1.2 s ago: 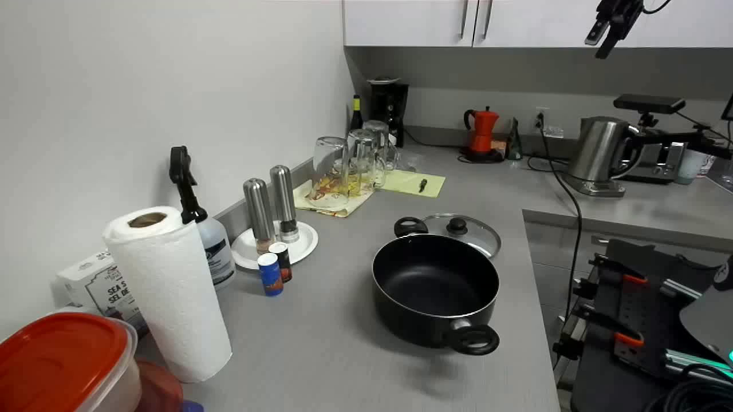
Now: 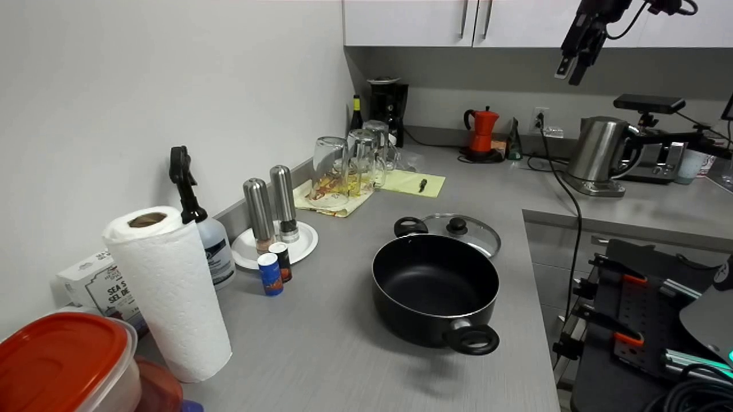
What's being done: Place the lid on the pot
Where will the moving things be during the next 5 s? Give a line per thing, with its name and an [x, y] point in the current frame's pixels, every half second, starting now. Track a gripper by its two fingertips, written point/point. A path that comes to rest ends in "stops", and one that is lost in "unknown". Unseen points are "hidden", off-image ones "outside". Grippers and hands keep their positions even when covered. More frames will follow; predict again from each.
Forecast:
glass pot lid with black knob: [459, 236] [459, 236] [459, 236] [459, 236] [459, 236] [459, 236] [459, 236] [461, 236] [460, 223] [458, 208] [465, 186]
gripper: [574, 84]/[561, 79] [540, 118]/[524, 121] [516, 152]/[499, 159] [493, 174]/[474, 182] [478, 195]/[458, 203] [472, 206]/[452, 216] [469, 213]/[449, 223] [465, 219]/[450, 227] [462, 221]/[452, 226] [460, 199]/[450, 204] [470, 167]/[460, 172]

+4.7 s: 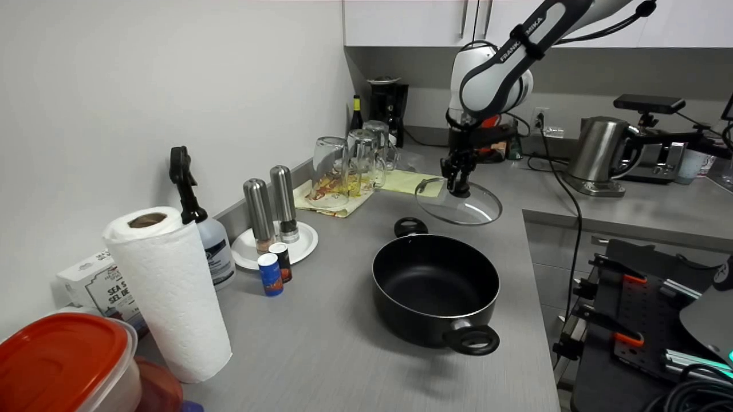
glass pot lid with black knob: [458, 200] [467, 180] [458, 189] [457, 214] [451, 231] [446, 248] [440, 265] [438, 267] stops
gripper: [463, 186]/[452, 190] [470, 162]/[461, 168] [458, 167]/[451, 176] [451, 189]/[448, 200] [445, 208]/[444, 221] [437, 228]/[437, 243] [431, 238]/[432, 253] [429, 241]/[431, 256] stops

